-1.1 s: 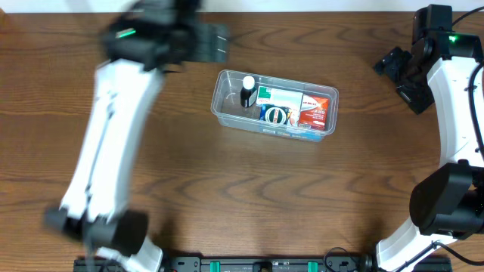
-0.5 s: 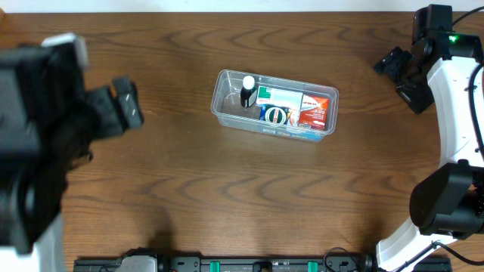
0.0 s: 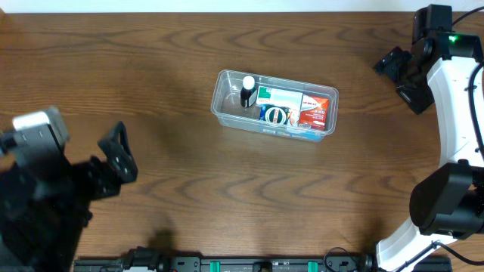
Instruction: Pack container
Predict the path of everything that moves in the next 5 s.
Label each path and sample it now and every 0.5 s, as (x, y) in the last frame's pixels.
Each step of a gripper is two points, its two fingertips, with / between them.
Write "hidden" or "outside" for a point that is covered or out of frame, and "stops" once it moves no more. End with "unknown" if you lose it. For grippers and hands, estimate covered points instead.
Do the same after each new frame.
robot's left gripper: (67, 125)/(127, 117) (110, 164)/(156, 160) (118, 169)/(161, 165) stops
robot's right gripper: (383, 74)/(409, 103) (383, 74)/(409, 103) (383, 74)/(409, 103) (383, 74)/(409, 103) (383, 74)/(409, 103) (383, 74)/(409, 103) (358, 65)/(389, 93) (376, 61)/(419, 75) (372, 138)/(415, 141) (373, 154)/(415, 158) (368, 158)/(407, 162)

